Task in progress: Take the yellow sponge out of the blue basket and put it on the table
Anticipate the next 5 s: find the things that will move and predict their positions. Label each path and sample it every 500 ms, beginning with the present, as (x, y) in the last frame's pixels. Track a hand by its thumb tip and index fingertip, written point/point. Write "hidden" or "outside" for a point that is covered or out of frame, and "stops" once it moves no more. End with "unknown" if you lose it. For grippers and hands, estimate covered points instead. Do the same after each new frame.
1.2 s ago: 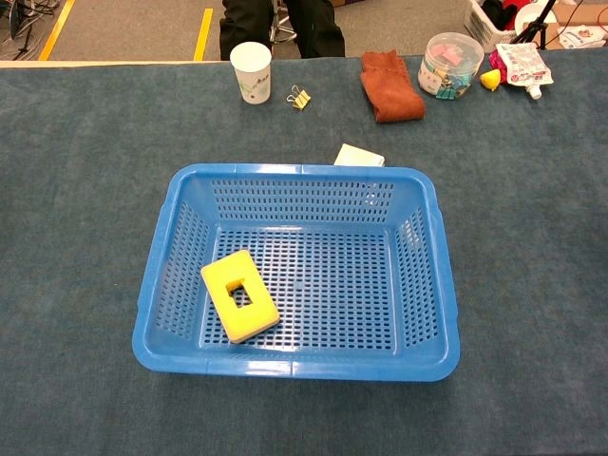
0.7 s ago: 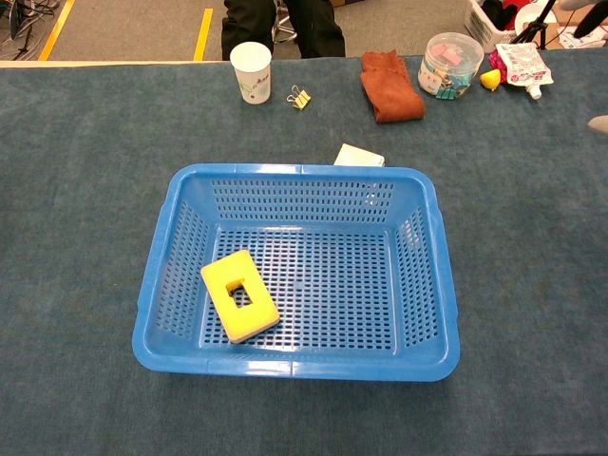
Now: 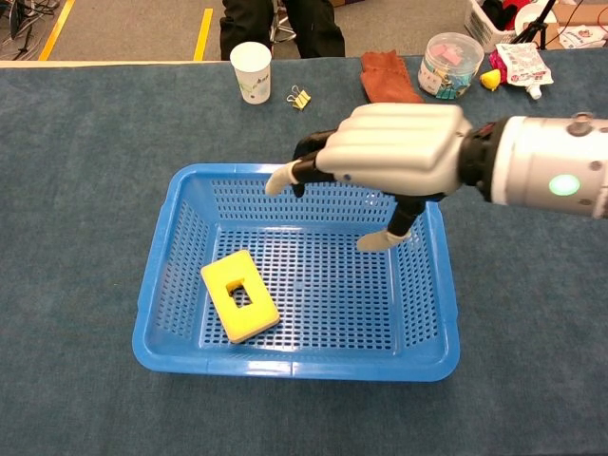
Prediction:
yellow sponge: (239, 295) (239, 295) (239, 295) (239, 295) (248, 293) (254, 292) (255, 291) (266, 288) (273, 286) (273, 286) (281, 287)
right robot hand: (360, 245)/(269, 190) (319, 291)/(240, 261) (311, 305)/(238, 279) (302, 318)/(229, 294) (314, 323)/(242, 300) (308, 326)/(235, 303) (288, 331)/(215, 308) (305, 314)/(231, 290) (315, 300)/(234, 273) (310, 297)/(234, 273) (310, 294)/(245, 273)

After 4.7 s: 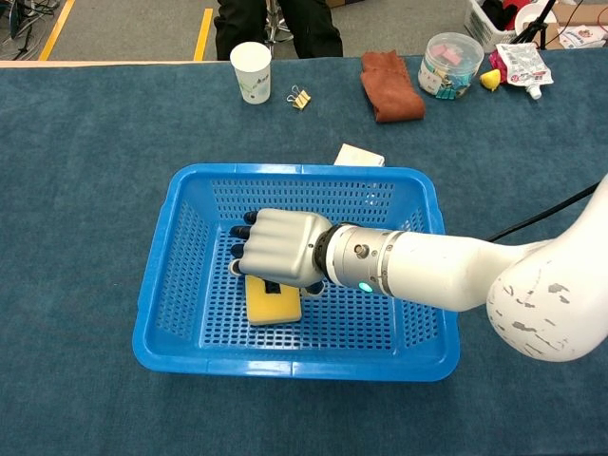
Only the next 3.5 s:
yellow sponge: (273, 286) (286, 287) (276, 262) (389, 142) (467, 105) (435, 134) (422, 145) (422, 145)
right robot hand: (307, 294)/(236, 273) (312, 294)/(251, 274) (301, 264)/(246, 245) (410, 154)/(367, 118) (485, 121)/(452, 81) (551, 108)/(519, 24) outside outside

